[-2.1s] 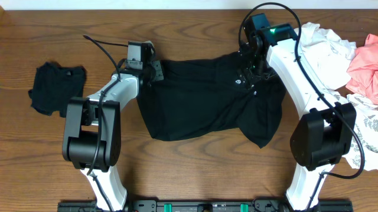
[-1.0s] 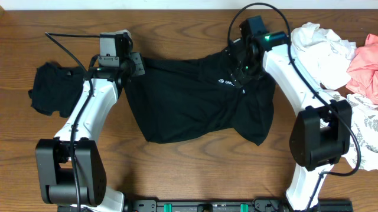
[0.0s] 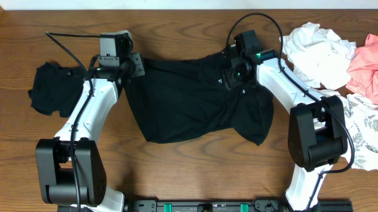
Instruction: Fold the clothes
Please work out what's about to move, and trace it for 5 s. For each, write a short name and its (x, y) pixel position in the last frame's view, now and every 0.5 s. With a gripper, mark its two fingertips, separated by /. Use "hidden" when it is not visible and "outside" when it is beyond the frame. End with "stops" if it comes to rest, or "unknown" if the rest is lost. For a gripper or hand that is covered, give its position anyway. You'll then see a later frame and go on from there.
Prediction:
black polo shirt with white logo: (202, 97) (204, 94) (206, 90) (207, 85) (206, 77) (221, 81) (225, 96) (225, 98) (206, 91) (201, 91) (200, 91)
robot's left gripper: (135, 62)/(136, 62) (135, 63)/(136, 63) (132, 60)/(132, 60) (125, 53)/(126, 52) (112, 49)/(113, 49) (99, 70)/(100, 70) (89, 89)/(89, 89) (102, 67)/(103, 67) (128, 48)/(129, 48) (137, 53)/(138, 53) (133, 43)/(139, 43)
robot's right gripper: (223, 81)/(239, 76) (230, 81)/(234, 80) (250, 30)/(250, 30) (281, 13)/(281, 13) (305, 10)/(305, 10) (339, 21)/(339, 21) (371, 43)/(371, 43) (331, 19)/(331, 19) (283, 16)/(283, 16) (272, 24)/(273, 24) (266, 27)/(276, 28)

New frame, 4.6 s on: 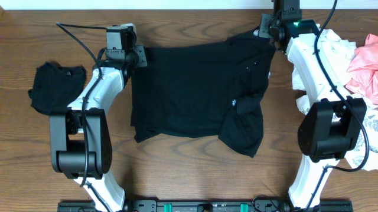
robot's left gripper: (137, 51)/(138, 51) (132, 51)/(141, 50) (141, 71)/(153, 70) (144, 74)/(157, 73) (138, 53)/(155, 53) (138, 52)/(156, 51) (130, 61)/(147, 57) (133, 62)/(149, 57) (134, 62)/(149, 57) (134, 63)/(149, 58) (136, 65)/(151, 60)
robot's right gripper: (270, 24)/(273, 24) (266, 33)/(273, 34) (259, 54)/(263, 54) (251, 60)/(262, 60) (252, 46)/(263, 46) (250, 39)/(261, 41) (248, 45)/(260, 47) (246, 49)/(257, 50) (250, 51)/(251, 51) (251, 44)/(251, 44) (261, 22)/(261, 22)

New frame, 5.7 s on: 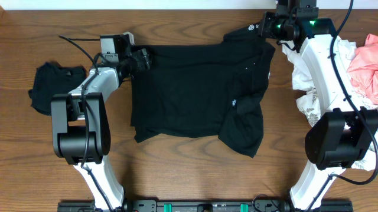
robot's left gripper: (135, 62)/(152, 57) (129, 61)/(147, 56) (133, 63)/(150, 58) (141, 61)/(150, 58) (142, 58)/(144, 58) (134, 58)/(134, 58) (118, 42)/(132, 38) (129, 81)/(142, 76) (127, 98)/(139, 94) (141, 125)/(152, 123) (132, 125)/(146, 122)
robot's right gripper: (261, 25)/(261, 25) (261, 26)/(261, 26) (261, 27)/(261, 27) (261, 27)/(261, 27) (261, 28)/(261, 28) (261, 30)/(261, 30) (268, 11)/(279, 13) (266, 50)/(279, 52) (265, 81)/(281, 82) (242, 107)/(258, 106) (238, 131)/(253, 131)

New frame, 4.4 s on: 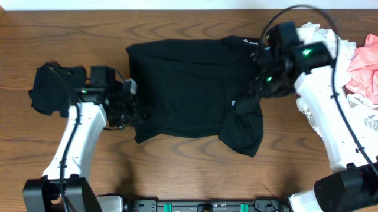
robot's left gripper: (138, 120)/(149, 118) (134, 125)/(147, 122) (126, 126)/(143, 121) (128, 125)/(144, 121) (135, 125)/(141, 123) (135, 125)/(141, 123) (136, 124)/(141, 123) (135, 120)/(141, 118) (141, 127)/(141, 127) (144, 136)/(144, 136) (144, 136)/(144, 136)
robot's right gripper: (246, 96)/(263, 94) (238, 128)/(253, 128) (243, 133)/(258, 134) (249, 132)/(264, 135) (249, 132)/(264, 135) (249, 132)/(264, 135) (249, 131)/(264, 134) (249, 131)/(264, 134) (250, 132)/(264, 134) (258, 131)/(266, 133) (256, 139)/(265, 142)

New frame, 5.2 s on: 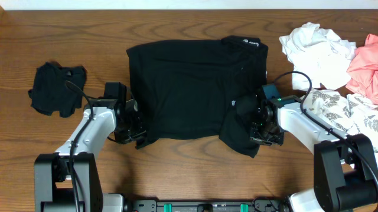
black polo shirt with white logo: (198, 91) (199, 93) (200, 97) (201, 101) (204, 105) (205, 108) (206, 108) (206, 108) (206, 108) (208, 108) (213, 108)
robot's left gripper: (144, 136)/(144, 136) (143, 143)/(144, 143) (142, 151)/(142, 151) (139, 157)/(140, 157) (135, 157)/(135, 157) (135, 157)/(135, 157) (130, 156)/(136, 154) (131, 117)/(138, 115) (141, 87)/(144, 86) (153, 95)/(156, 95) (146, 93)/(149, 92)
robot's right gripper: (258, 142)/(258, 142) (270, 129)/(270, 129) (283, 136)/(283, 136) (287, 138)/(287, 138) (296, 143)/(296, 143) (303, 146)/(304, 147) (302, 133)/(302, 133) (276, 97)/(277, 97) (262, 96)/(262, 96) (263, 96)/(263, 96) (285, 96)/(285, 96)

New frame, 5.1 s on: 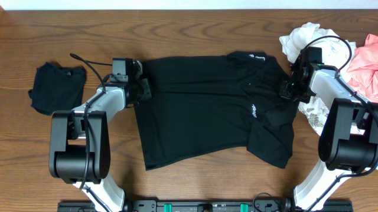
black polo shirt with white logo: (214, 108) (211, 108) (211, 108) (211, 108) (212, 107) (216, 103) (217, 101) (217, 101) (217, 101) (217, 99) (220, 98)
robot's left gripper: (145, 93)/(148, 92) (144, 95)/(151, 93) (134, 69)/(148, 67) (139, 76)/(152, 74) (141, 75)/(153, 73) (138, 70)/(150, 68) (137, 65)/(150, 64) (135, 65)/(149, 63) (154, 94)/(167, 93) (158, 119)/(172, 118) (156, 127)/(170, 126)
robot's right gripper: (285, 96)/(285, 96) (281, 87)/(283, 87) (268, 52)/(275, 53) (261, 59)/(265, 60) (261, 64)/(264, 64) (279, 60)/(282, 61) (282, 60)/(284, 61) (285, 30)/(287, 30) (245, 61)/(247, 61) (248, 52)/(250, 52) (259, 43)/(263, 44)

